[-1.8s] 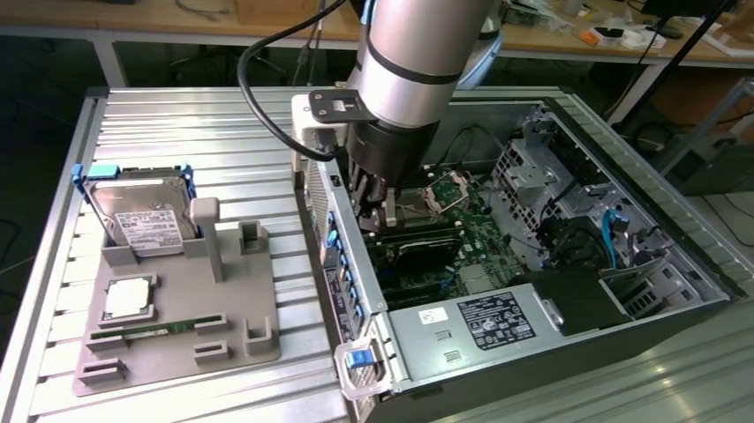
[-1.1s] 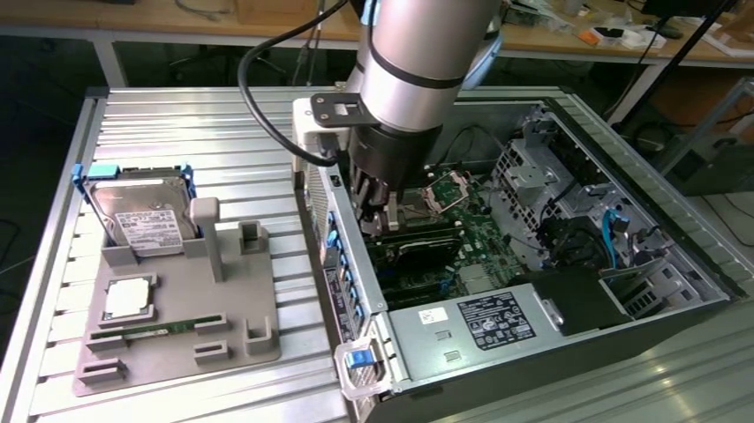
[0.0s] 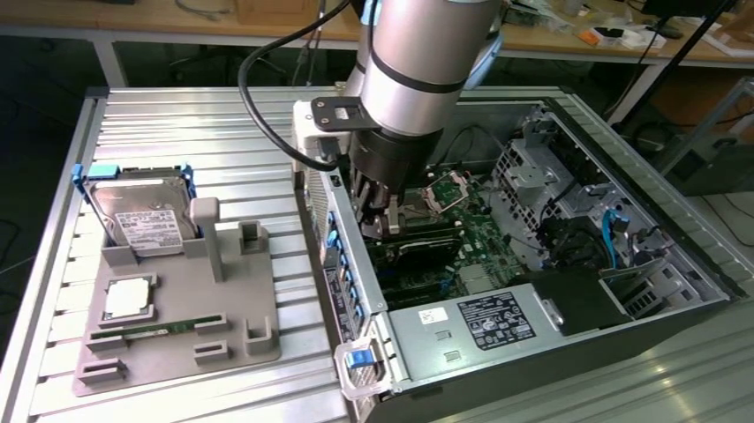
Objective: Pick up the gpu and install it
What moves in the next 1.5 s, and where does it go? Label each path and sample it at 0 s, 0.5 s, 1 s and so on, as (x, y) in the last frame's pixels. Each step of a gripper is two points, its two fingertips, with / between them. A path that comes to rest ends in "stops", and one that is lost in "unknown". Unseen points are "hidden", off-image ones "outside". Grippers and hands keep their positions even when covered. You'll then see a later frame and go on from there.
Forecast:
gripper: (359, 234)/(359, 235) (359, 236)/(359, 236) (361, 234)/(361, 234) (378, 228)/(378, 229)

